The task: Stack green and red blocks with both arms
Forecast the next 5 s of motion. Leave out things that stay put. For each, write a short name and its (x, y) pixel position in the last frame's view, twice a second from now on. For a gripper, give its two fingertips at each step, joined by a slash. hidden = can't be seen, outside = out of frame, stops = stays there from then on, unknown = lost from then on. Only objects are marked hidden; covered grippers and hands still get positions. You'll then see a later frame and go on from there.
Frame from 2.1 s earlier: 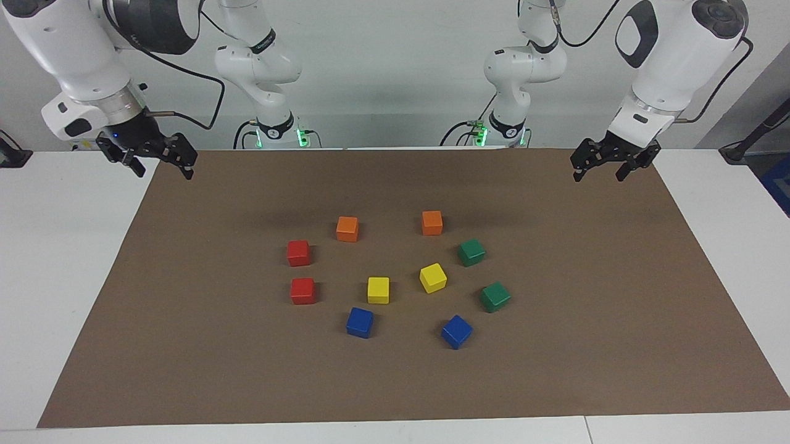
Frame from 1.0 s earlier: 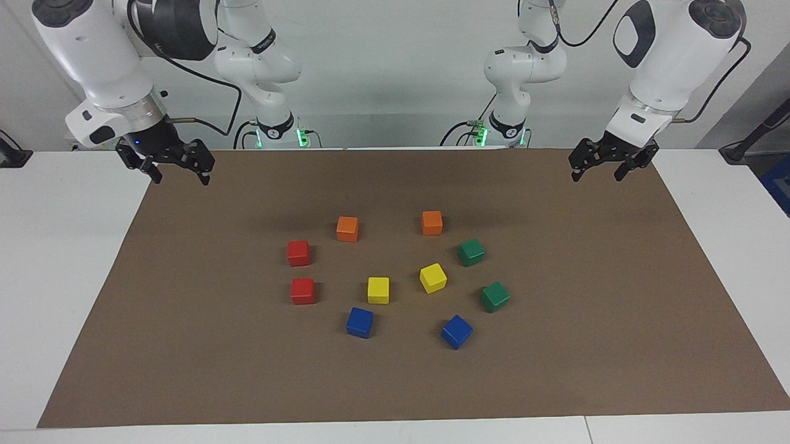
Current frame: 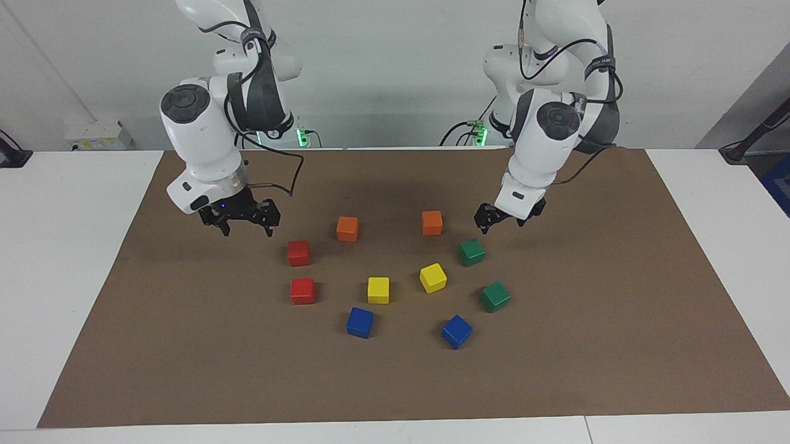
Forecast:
red block: (299, 253) (299, 253) (299, 253) (299, 253) (299, 253) (299, 253) (299, 253) (299, 253) (297, 254) (248, 263) (211, 273)
green block: (472, 253) (472, 253) (472, 253) (472, 253) (472, 253) (472, 253) (546, 252) (582, 252) (593, 259) (586, 265) (581, 266)
robot's left gripper: (486, 232)/(519, 224) (469, 247)/(499, 236) (455, 260)/(482, 246) (459, 262)/(487, 250) (458, 262)/(486, 250) (467, 260)/(482, 253) (536, 258)/(554, 253) (583, 258)/(602, 254) (579, 270)/(597, 266) (576, 273)/(594, 270) (571, 271)/(589, 267)
robot's right gripper: (228, 232)/(268, 233) (252, 247)/(290, 248) (266, 256)/(303, 256) (274, 256)/(309, 256) (280, 256)/(314, 256) (282, 254)/(315, 254) (281, 249)/(314, 249) (282, 248)/(312, 248) (286, 251)/(305, 251) (232, 261)/(253, 261) (199, 268)/(221, 268)

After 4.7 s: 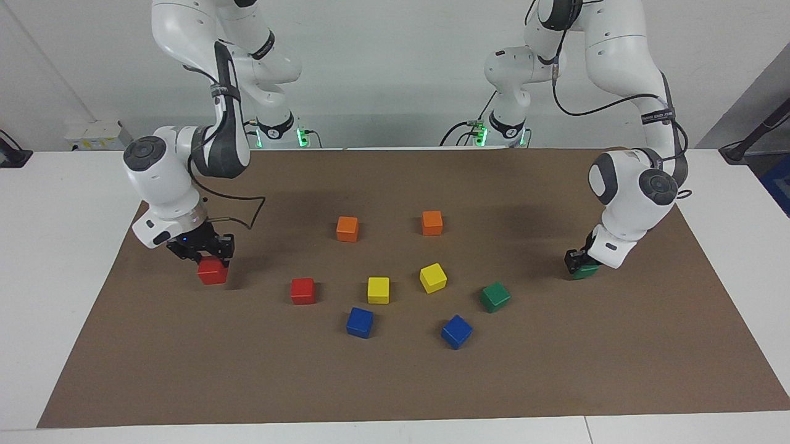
robot's left gripper: (573, 272)/(591, 268) (570, 270)/(588, 267) (569, 270)/(587, 267) (565, 271)/(593, 266) (568, 279)/(599, 272) (507, 289)/(536, 277) (496, 301)/(524, 286) (487, 306)/(516, 291) (484, 310)/(512, 296) (483, 310)/(509, 296) (489, 299)/(505, 290)
robot's right gripper: (207, 264)/(228, 264) (201, 269)/(222, 269) (204, 270)/(224, 270) (204, 271)/(225, 271) (206, 272)/(226, 271) (206, 272)/(227, 272) (207, 273)/(227, 272) (207, 274)/(228, 273) (196, 272)/(231, 271) (190, 277)/(228, 275) (221, 273)/(261, 268)

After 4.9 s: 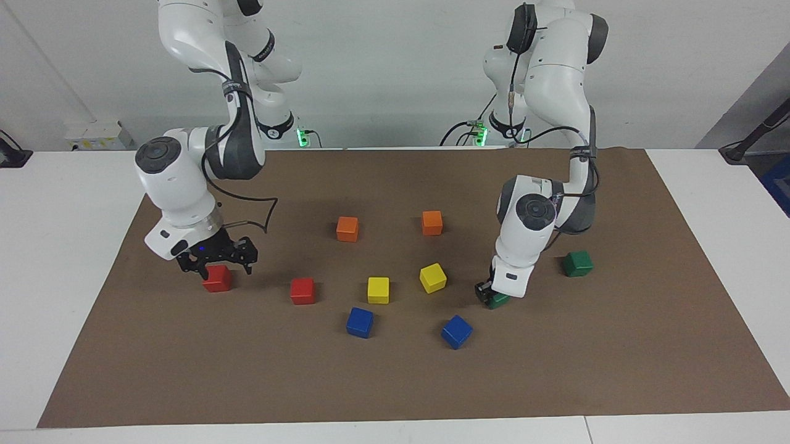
red block: (302, 291) (302, 291) (302, 291) (302, 291) (302, 291) (302, 291) (302, 291) (301, 290) (264, 283) (206, 269) (194, 263)
green block: (495, 295) (527, 280) (575, 264) (600, 257) (595, 256) stops
robot's left gripper: (487, 302)/(503, 294) (517, 285)/(535, 277) (586, 263)/(606, 259) (585, 262)/(605, 260) (578, 261)/(597, 259) (581, 259)/(600, 258) (578, 260)/(597, 259) (578, 261)/(597, 261) (576, 261)/(597, 260) (570, 257)/(602, 256) (583, 247)/(618, 246)
robot's right gripper: (208, 277)/(248, 272) (248, 270)/(289, 266) (270, 282)/(309, 280) (274, 294)/(312, 292) (280, 296)/(316, 294) (282, 298)/(318, 296) (285, 298)/(319, 296) (293, 298)/(313, 297) (243, 287)/(266, 287) (175, 270)/(198, 269) (192, 267)/(213, 265)

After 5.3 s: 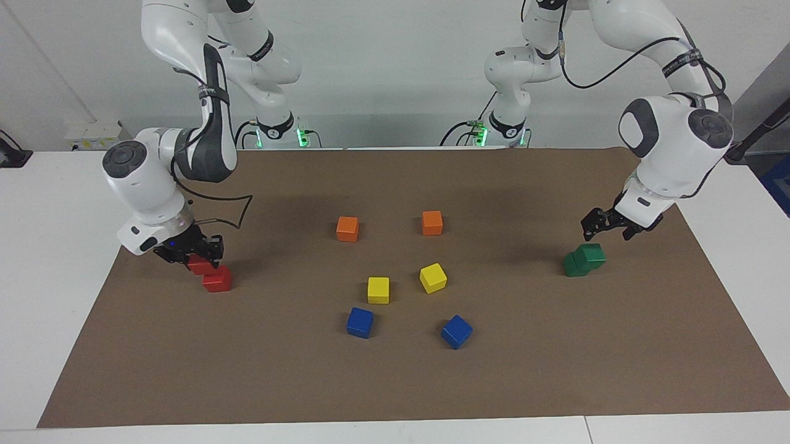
robot's left gripper: (594, 228)/(631, 227) (599, 196)/(638, 195) (591, 193)/(629, 192) (580, 191)/(619, 191) (581, 190)/(620, 190) (586, 190)/(625, 189) (591, 182)/(631, 181) (593, 176)/(634, 175) stops
robot's right gripper: (193, 268)/(215, 266) (195, 272)/(217, 270) (198, 274)/(220, 272) (198, 274)/(220, 273) (198, 275)/(220, 273) (198, 275)/(220, 273) (197, 275)/(219, 273) (198, 275)/(219, 273) (198, 275)/(220, 273) (189, 273)/(226, 270) (174, 273)/(215, 269)

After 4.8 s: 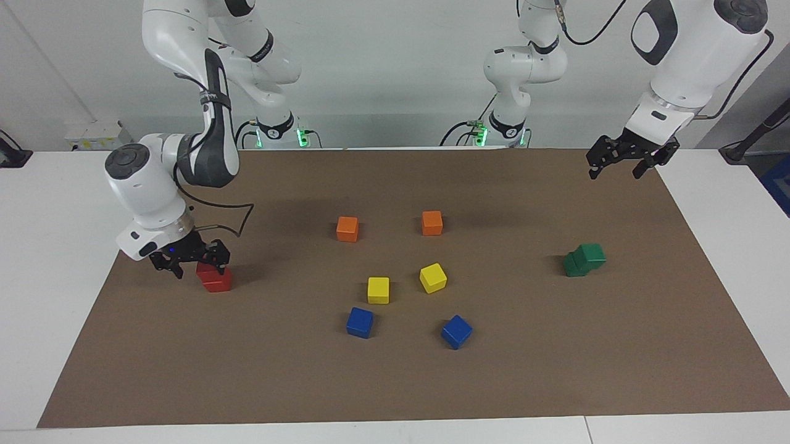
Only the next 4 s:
robot's right gripper: (182, 275)/(221, 272) (163, 245)/(208, 241) (154, 185)/(202, 181) (164, 176)/(212, 172) (156, 173)/(202, 170) (162, 169)/(207, 166) stops

